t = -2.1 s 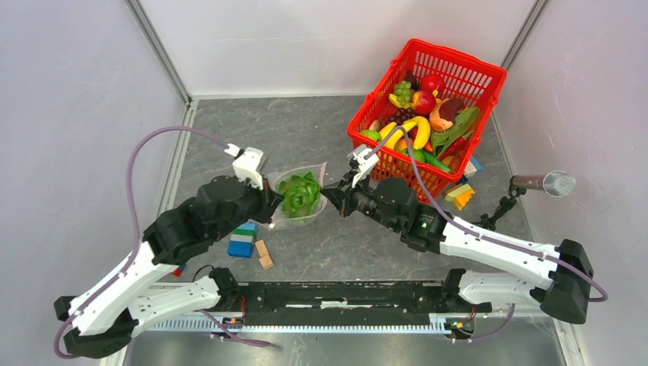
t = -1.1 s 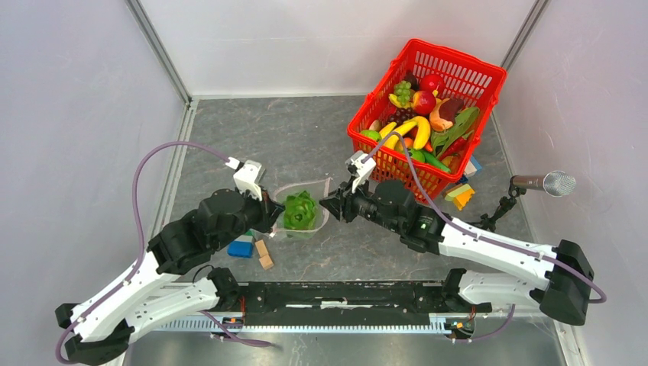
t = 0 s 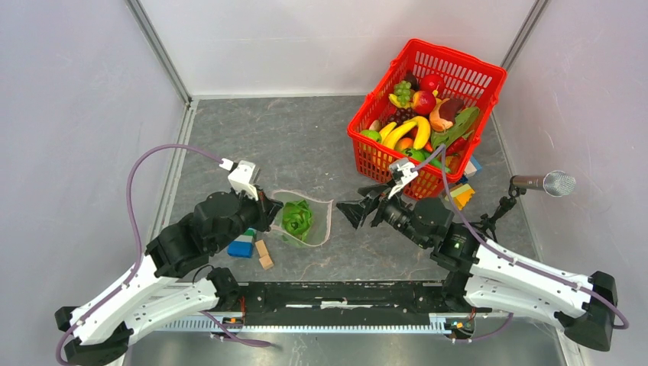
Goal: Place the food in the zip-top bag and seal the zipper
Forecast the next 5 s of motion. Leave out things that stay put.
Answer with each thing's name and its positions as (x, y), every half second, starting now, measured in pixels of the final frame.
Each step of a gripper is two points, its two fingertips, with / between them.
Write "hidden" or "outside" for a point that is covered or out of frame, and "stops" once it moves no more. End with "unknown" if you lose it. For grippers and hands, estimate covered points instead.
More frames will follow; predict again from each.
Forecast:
green leafy lettuce: (297, 219) (297, 216) (301, 211) (309, 211) (313, 214) (313, 216) (313, 218) (313, 218) (313, 218) (313, 219) (311, 227)
red-yellow apple: (423, 102) (423, 102) (423, 102) (423, 102) (423, 102) (423, 102) (423, 102) (423, 102) hidden (417, 95) (391, 127)
robot's left gripper: (281, 203)/(281, 203) (283, 202)/(283, 202) (285, 184)/(285, 184) (303, 208)/(303, 208) stops
robot's right gripper: (337, 202)/(357, 189) (320, 224)/(332, 215) (318, 171)/(318, 171) (326, 187)/(328, 186) (334, 177)/(353, 163) (403, 101)/(431, 97) (433, 114)/(458, 119) (414, 96)/(441, 96) (417, 100)/(438, 99) (418, 92)/(441, 91) (358, 176)/(372, 161)

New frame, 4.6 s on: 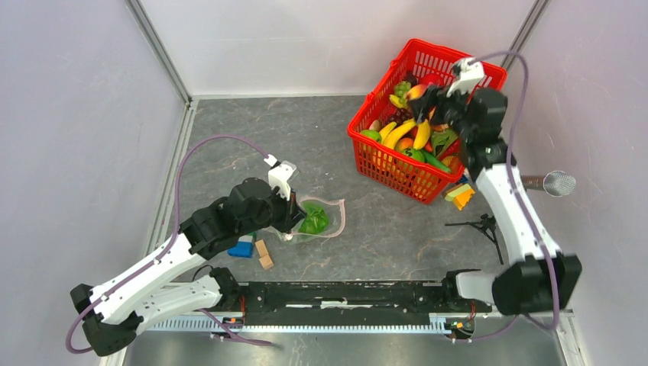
clear zip-top bag: (310, 219) (303, 227) (296, 234) (291, 242) (289, 248) (292, 241) (313, 237) (308, 238) (307, 238) (305, 239) (300, 242)
green leafy lettuce: (313, 219) (310, 230) (308, 241) (302, 253) (292, 261) (293, 258) (314, 255) (313, 253) (312, 252) (309, 255) (303, 259)
red-yellow apple: (417, 95) (380, 140) (343, 186) (310, 225) (292, 242) (292, 237) (299, 229) (292, 225) (288, 225) (285, 226) (279, 225)
robot's left gripper: (305, 213)/(305, 213) (305, 211)/(305, 211) (315, 217)/(315, 217) (319, 218)/(319, 218) (312, 218)/(312, 218) (287, 204)/(287, 204) (295, 204)/(295, 204) (281, 202)/(281, 202) (280, 201)/(280, 201) (277, 201)/(277, 201) (269, 205)/(269, 205)
robot's right gripper: (409, 102)/(431, 98) (349, 198)/(359, 180) (319, 228)/(330, 210) (302, 240)/(307, 217) (292, 260)/(289, 233) (291, 249)/(295, 216) (302, 238)/(311, 209) (293, 240)/(305, 213) (301, 224)/(304, 219) (301, 243)/(304, 238) (290, 249)/(293, 242)

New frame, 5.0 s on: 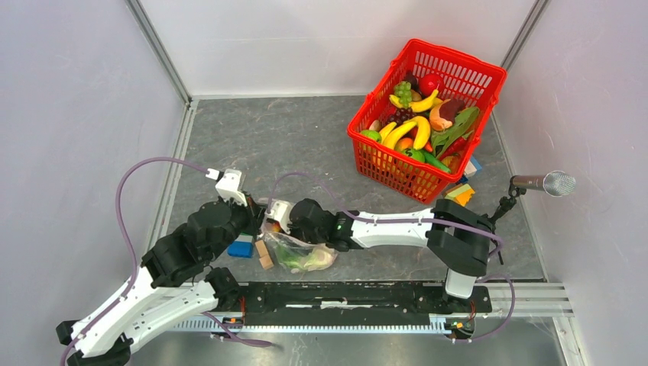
clear zip-top bag: (300, 242) (303, 228) (308, 215) (310, 203) (308, 201) (309, 206) (310, 210) stops
green leafy lettuce: (303, 259) (303, 247) (309, 236) (310, 226) (306, 224) (304, 227) (302, 230) stops
red-yellow apple: (278, 224) (284, 214) (292, 209) hidden hidden hidden (307, 206) stops
green grape bunch: (403, 93) (403, 93) (403, 93) (403, 93) hidden hidden hidden hidden hidden hidden (391, 105)
robot's left gripper: (268, 205)/(268, 205) (273, 198)/(273, 198) (283, 193)/(283, 193) (293, 194)/(293, 194) (288, 199)/(288, 199) (293, 198)/(293, 198) (290, 201)/(290, 201) stops
robot's right gripper: (290, 248)/(293, 242) (287, 244)/(296, 222) (300, 239)/(312, 214) (306, 214)/(324, 190) (299, 203)/(320, 180) (334, 177)/(351, 163) (393, 116)/(421, 109) (397, 98)/(424, 95) (398, 89)/(414, 89) (407, 90)/(407, 90) (405, 91)/(405, 91)

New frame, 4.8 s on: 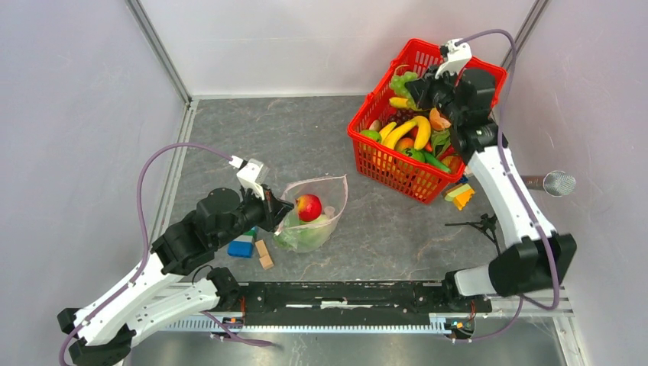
green grape bunch: (405, 87) (359, 145) (317, 193) (304, 199) (312, 218) (317, 231) stops
robot's right gripper: (410, 83)/(411, 83) (369, 141)/(369, 140) (316, 191)/(316, 191) (296, 196)/(301, 183) (312, 195)/(326, 165) (382, 113)/(416, 104) (397, 114)/(425, 107) (380, 131)/(403, 126) (365, 132)/(384, 119) (362, 138)/(372, 131) (368, 136)/(378, 128)

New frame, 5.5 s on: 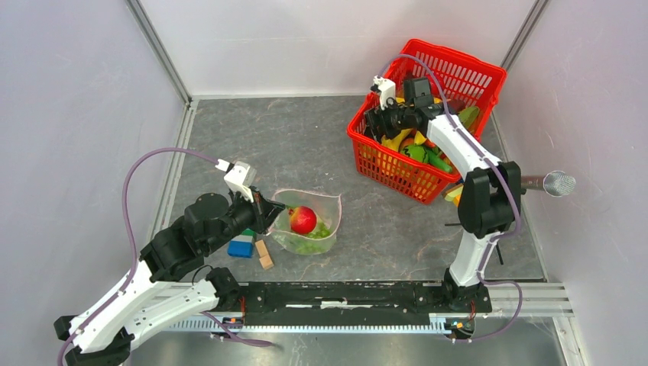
green leafy lettuce: (303, 236) (303, 236) (303, 236) (303, 236) (302, 236) (299, 229) (297, 222) stops
light green bumpy round fruit: hidden hidden (384, 126) (356, 158) (320, 201) (318, 221) (316, 240) (314, 242) stops
robot's right gripper: (362, 142)/(378, 131) (364, 143)/(370, 138) (377, 129)/(387, 121) (369, 130)/(378, 120) (313, 206)/(315, 188) (311, 199)/(322, 171) (357, 150)/(388, 131) (411, 133)/(442, 126) (399, 142)/(427, 139) stops

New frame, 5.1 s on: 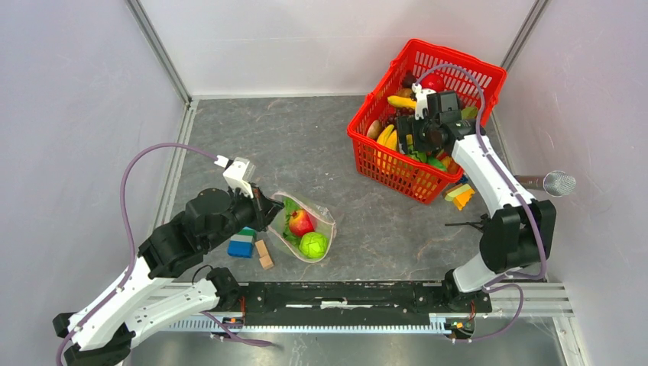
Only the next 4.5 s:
clear zip-top bag: (302, 226) (302, 226) (302, 226) (303, 226) (305, 226) (305, 221) (288, 227) (288, 228) (293, 227) (298, 227)
green leafy lettuce: (295, 224) (295, 224) (295, 225) (295, 227) (296, 232) (298, 237) (263, 241) (264, 240) (275, 239) (286, 237)
red-yellow apple: (301, 222) (301, 222) (301, 223) (300, 224) (300, 226) (298, 222) (284, 222) (284, 223) (288, 223) (293, 223)
small striped green watermelon: (416, 155) (414, 148) (400, 149) (372, 161) (336, 187) (313, 207) (311, 224) (311, 231) (311, 235) (311, 240)
robot's right gripper: (398, 149)/(425, 144) (400, 151)/(418, 147) (404, 130)/(424, 125) (392, 126)/(409, 119) (330, 185)/(337, 166) (296, 217)/(306, 195) (293, 211)/(305, 183) (317, 209)/(334, 185) (315, 230)/(326, 204) (317, 225)/(320, 220)

